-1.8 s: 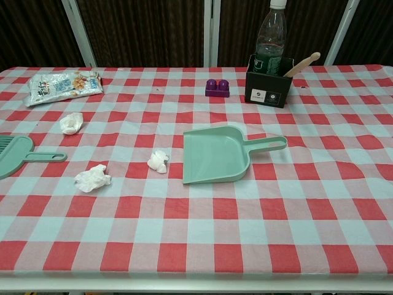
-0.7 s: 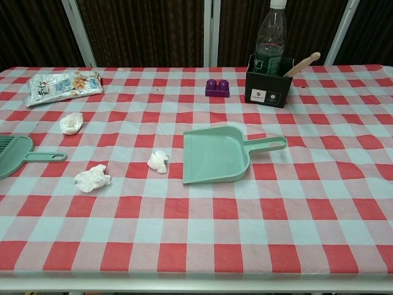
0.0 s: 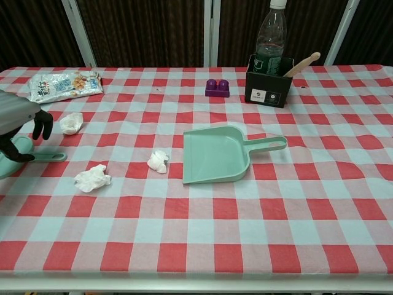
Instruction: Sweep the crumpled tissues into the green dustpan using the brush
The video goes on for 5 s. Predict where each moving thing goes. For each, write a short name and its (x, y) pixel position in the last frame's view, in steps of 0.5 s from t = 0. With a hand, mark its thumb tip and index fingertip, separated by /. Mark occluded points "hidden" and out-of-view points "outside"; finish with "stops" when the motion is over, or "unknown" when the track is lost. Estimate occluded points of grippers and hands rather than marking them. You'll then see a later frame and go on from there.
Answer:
green hand brush: (9, 156) (9, 156) (9, 157) (9, 138) (13, 119) (28, 104) (29, 107) (28, 108) (27, 107) (44, 110) (75, 123)
green dustpan: (222, 154) (222, 154) (222, 154) (222, 154) (222, 154) (222, 154) (222, 154) (222, 154) (220, 152) (225, 142) (214, 145)
crumpled white tissue: (71, 124) (71, 124) (71, 124) (71, 124) (71, 124) (71, 124) (71, 124) (71, 124) (71, 124) (71, 124) (87, 130)
left robot hand: (34, 158)/(45, 139) (41, 164)/(51, 147) (44, 163)/(50, 152) (42, 139)/(47, 126) (44, 114)/(47, 101) (58, 94)/(58, 85) (57, 98)/(58, 88) (56, 99)/(56, 89) (55, 98)/(55, 88) (71, 97)/(71, 89) (98, 109)/(99, 101)
right robot hand: outside outside outside outside outside (300, 141)/(277, 115) (274, 152)/(258, 132) (266, 152)/(254, 137) (262, 148)/(252, 135) (267, 137)/(257, 125) (255, 140)/(246, 127)

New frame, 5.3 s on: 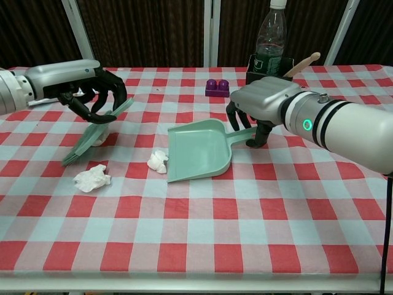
green hand brush: (95, 133) (86, 132) (77, 142) (108, 142) (143, 125) (122, 115) (142, 119) (154, 119) (124, 119) (129, 135) (160, 126)
green dustpan: (204, 149) (198, 150) (199, 151) (200, 151) (198, 151) (199, 145) (193, 146) (186, 149) (186, 151) (183, 153) (180, 151)
crumpled white tissue: (98, 135) (108, 139) (108, 139) (120, 137) (148, 134) (146, 134) (153, 136) (169, 140) (167, 142) stops
large crumpled white tissue: (92, 178) (92, 178) (93, 178) (108, 175) (142, 167) (141, 168) (144, 170) (144, 170) (130, 166) (137, 165) (165, 161)
small crumpled white tissue: (158, 162) (158, 162) (158, 162) (160, 161) (165, 158) (166, 156) (161, 156) (168, 162) (168, 163) (170, 163) (188, 157)
left robot hand: (116, 118)/(117, 109) (107, 112)/(107, 104) (98, 120)/(97, 113) (130, 119)/(126, 112) (162, 101)/(157, 96) (138, 90)/(134, 85) (158, 93)/(153, 88) (168, 91)/(164, 85) (136, 88)/(132, 83) (144, 107)/(139, 102) (176, 98)/(170, 93)
right robot hand: (246, 143)/(237, 130) (240, 143)/(230, 131) (241, 141)/(230, 130) (242, 142)/(231, 130) (240, 142)/(230, 130) (240, 138)/(230, 126) (234, 139)/(224, 127) (227, 142)/(217, 130) (228, 142)/(218, 131) (225, 144)/(214, 133) (220, 144)/(210, 132)

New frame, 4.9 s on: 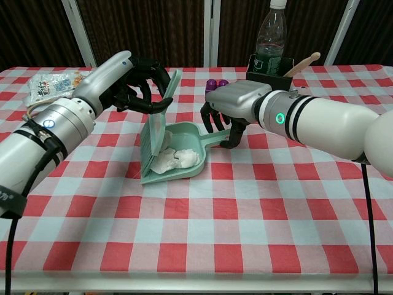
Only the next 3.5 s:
green hand brush: (157, 128) (174, 120) (171, 116) (133, 94) (61, 109) (48, 135) (63, 144) (63, 144)
crumpled white tissue: (162, 141) (179, 136) stops
large crumpled white tissue: (163, 161) (174, 159) (171, 160) (168, 158) stops
left robot hand: (173, 100)/(167, 94) (189, 91)/(182, 87) (184, 87)/(178, 83) (147, 66)/(142, 59) (89, 93)/(89, 84) (69, 117)/(76, 97) (71, 116)/(84, 82) outside
right robot hand: (220, 144)/(210, 132) (220, 143)/(212, 131) (223, 143)/(207, 124) (240, 121)/(217, 90) (294, 106)/(266, 71) (337, 100)/(310, 62) (351, 98)/(323, 58) outside

